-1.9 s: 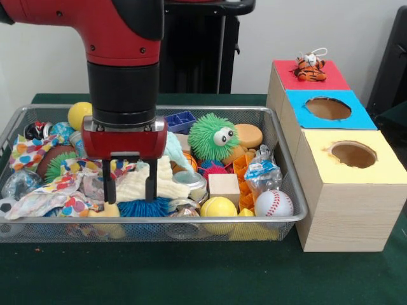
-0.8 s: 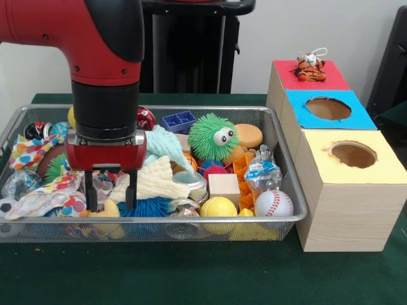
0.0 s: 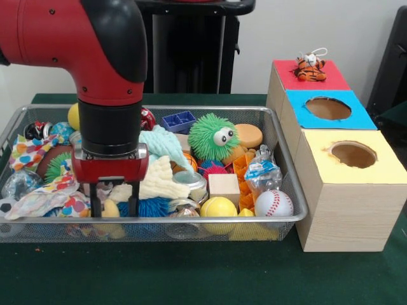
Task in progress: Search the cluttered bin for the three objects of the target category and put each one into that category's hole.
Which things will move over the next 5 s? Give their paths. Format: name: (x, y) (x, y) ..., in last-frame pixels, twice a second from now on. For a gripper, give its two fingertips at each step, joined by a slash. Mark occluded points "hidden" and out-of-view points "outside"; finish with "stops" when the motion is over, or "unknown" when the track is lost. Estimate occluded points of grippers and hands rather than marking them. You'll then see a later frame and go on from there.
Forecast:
yellow plush toy: (107, 220) (107, 221) (107, 223) (106, 226) (107, 210) (111, 172) (129, 143) (171, 124) (208, 107) (238, 91) (249, 86)
blue spiky ball with eyes: (144, 213) (143, 214) (142, 215) (141, 216) (143, 211) (145, 205) (145, 204) (153, 194) (183, 183) (216, 177) (215, 177)
gripper: (124, 220)/(97, 222) (124, 226)/(98, 229) (104, 230)/(100, 230) (103, 230)/(103, 230) (105, 220)/(105, 220) (103, 167)/(103, 167) (122, 140)/(122, 140) (172, 125)/(172, 125) (203, 106)/(203, 106) (233, 96)/(233, 96) (243, 91)/(243, 91)

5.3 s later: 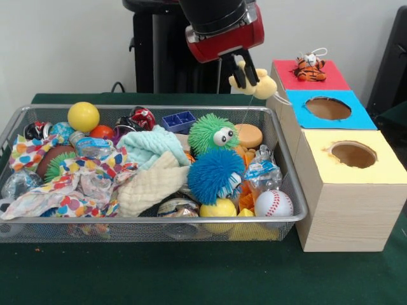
yellow plush toy: (254, 83) (271, 65) (294, 51) (300, 56) (302, 62) (303, 49) (308, 40) (317, 40) (322, 50) (322, 59) (320, 68)
blue spiky ball with eyes: (216, 176) (218, 175) (240, 152) (245, 144) (248, 140) (251, 136) (256, 130) stops
gripper: (246, 88)/(246, 88) (265, 70)/(265, 70) (287, 57)/(287, 57) (296, 59)/(296, 59) (295, 67)/(295, 67) (297, 53)/(297, 53) (299, 44)/(299, 44) (311, 44)/(311, 44) (314, 55)/(314, 55) (314, 62)/(314, 62) (309, 77)/(309, 77)

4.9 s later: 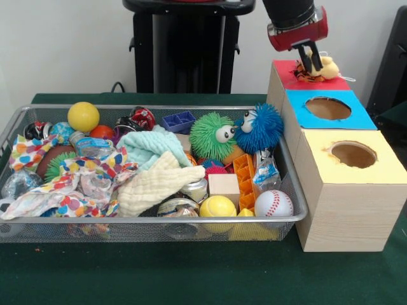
yellow plush toy: (321, 67) (317, 71) (314, 75) (314, 77) (314, 77) (310, 76) (310, 75) (309, 72) hidden hidden hidden
gripper: (311, 72)/(311, 72) (307, 89)/(307, 89) (307, 98)/(307, 98) (306, 100)/(304, 101) (305, 100)/(303, 101) (301, 95)/(299, 96) (298, 81)/(296, 81) (289, 76)/(289, 76) (273, 75)/(269, 76) (273, 76)/(252, 77) (265, 78)/(244, 79)

